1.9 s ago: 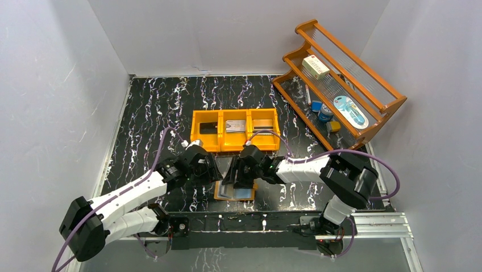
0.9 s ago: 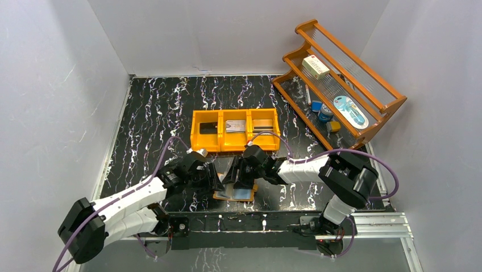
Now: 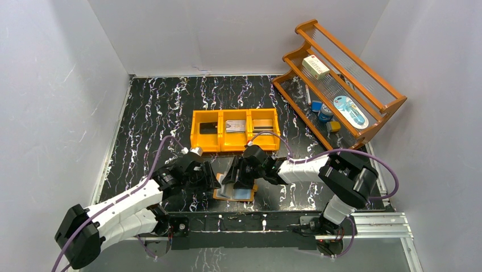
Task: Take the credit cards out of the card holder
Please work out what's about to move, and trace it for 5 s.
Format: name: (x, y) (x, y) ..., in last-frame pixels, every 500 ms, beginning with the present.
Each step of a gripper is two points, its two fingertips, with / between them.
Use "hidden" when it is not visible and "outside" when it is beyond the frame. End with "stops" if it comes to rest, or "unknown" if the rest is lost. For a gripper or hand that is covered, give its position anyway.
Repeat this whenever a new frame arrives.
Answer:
left gripper: (215, 190)/(221, 187) (217, 192)/(223, 189) (215, 188)/(222, 184) (216, 189)/(222, 185) (217, 189)/(223, 186) (217, 190)/(223, 187) (217, 190)/(223, 187) (218, 191)/(225, 188) (226, 192)/(233, 189) (234, 190)/(242, 189) (230, 184)/(238, 183)
right gripper: (224, 183)/(234, 187) (224, 183)/(234, 187) (224, 183)/(234, 187) (224, 183)/(234, 187) (224, 183)/(234, 187) (224, 183)/(235, 187) (224, 183)/(235, 188) (225, 183)/(236, 188) (231, 178)/(244, 186) (246, 175)/(257, 183) (248, 179)/(257, 186)

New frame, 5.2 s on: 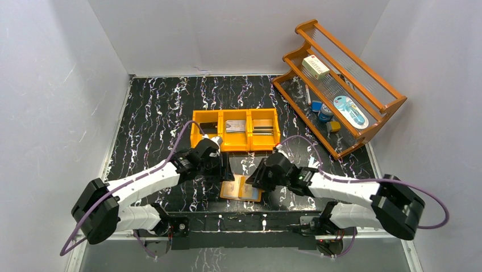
gold credit card: (232, 187) (232, 187) (233, 187) (235, 187) (237, 187) (238, 186) (240, 186) (240, 186) (240, 186) (233, 181) (220, 171)
left gripper: (227, 181)/(234, 180) (232, 181)/(241, 180) (236, 185)/(246, 184) (237, 188)/(246, 186) (237, 189)/(244, 188) (236, 189)/(241, 189) (234, 189)/(238, 188) (235, 189)/(239, 188) (237, 189)/(241, 188) (231, 185)/(235, 184) (218, 177)/(221, 174)
right gripper: (246, 182)/(255, 187) (248, 186)/(256, 190) (249, 188)/(257, 192) (248, 188)/(256, 192) (248, 188)/(255, 192) (247, 188)/(255, 192) (246, 188)/(254, 192) (244, 187)/(251, 191) (243, 186)/(250, 190) (239, 184)/(247, 187) (233, 179)/(241, 182)

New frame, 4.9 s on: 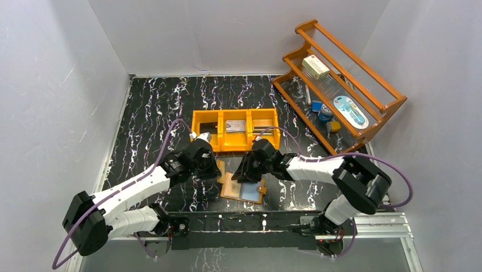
gold credit card: (221, 171) (218, 170) (223, 158) (234, 152) (239, 152) (241, 152) (241, 152) (243, 151) (247, 145) (243, 135) (249, 133)
left gripper: (218, 177)/(221, 175) (216, 176)/(219, 173) (221, 163)/(224, 160) (232, 157)/(234, 154) (237, 156)/(239, 153) (239, 156)/(240, 153) (239, 156)/(240, 153) (228, 159)/(234, 154) (204, 159)/(216, 152) (191, 165)/(197, 159) (191, 166)/(197, 161)
right gripper: (232, 179)/(240, 182) (235, 179)/(244, 182) (245, 161)/(256, 166) (249, 150)/(256, 156) (246, 151)/(251, 156) (244, 151)/(247, 154) (243, 152)/(244, 154) (245, 151)/(246, 153) (248, 145)/(250, 147) (243, 135)/(246, 137) (248, 131)/(250, 133)

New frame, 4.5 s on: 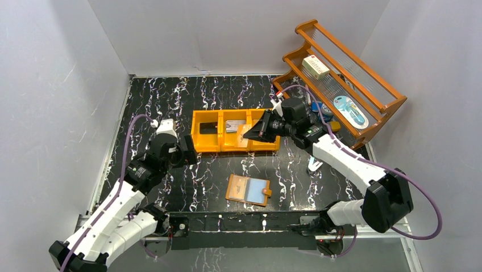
gold credit card: (243, 135) (249, 133) (255, 130) (260, 129) (260, 131) hidden hidden (261, 131) stops
left gripper: (191, 165)/(197, 159) (191, 166)/(197, 161) (190, 167)/(197, 163) (190, 168)/(197, 165) (190, 168)/(197, 165) (190, 168)/(197, 165) (190, 168)/(197, 165) (190, 168)/(197, 165) (191, 169)/(198, 165) (193, 168)/(202, 166) (209, 171)/(220, 167)
right gripper: (243, 135)/(246, 137) (248, 131)/(250, 133) (253, 127)/(255, 129) (256, 124)/(259, 126) (257, 127)/(259, 130) (256, 130)/(258, 132) (253, 131)/(256, 134) (247, 121)/(258, 132) (248, 128)/(255, 136) (241, 166)/(252, 170) (242, 180)/(252, 184)

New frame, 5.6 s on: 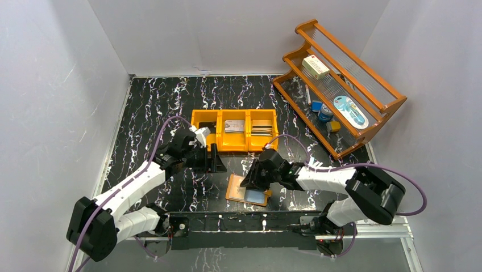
left gripper: (214, 173)/(227, 171) (224, 182)/(234, 182) (224, 191)/(236, 188) (224, 192)/(235, 189) (223, 192)/(235, 189) (227, 182)/(238, 181) (233, 183)/(243, 183) (234, 190)/(243, 190) stops

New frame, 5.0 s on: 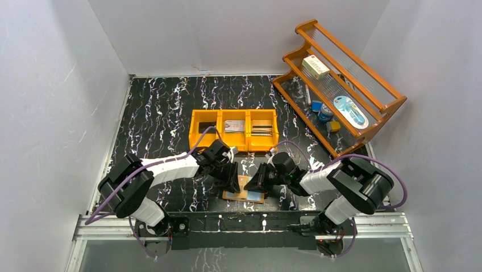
gold credit card: (242, 187) (243, 185) (245, 182) (250, 174) (249, 160) hidden hidden hidden (260, 131) stops
left gripper: (231, 192)/(240, 192) (230, 191)/(238, 191) (228, 189)/(237, 189) (226, 183)/(235, 182) (212, 175)/(220, 174) (201, 172)/(209, 171) (194, 168)/(202, 166) (188, 162)/(196, 159) (187, 160)/(195, 157) stops
right gripper: (244, 188)/(248, 190) (245, 186)/(248, 187) (248, 182)/(250, 184) (253, 175)/(254, 176) (252, 161)/(255, 163) (249, 156)/(252, 159) (251, 145)/(254, 147) (256, 130)/(258, 132) (255, 127)/(258, 129) stops

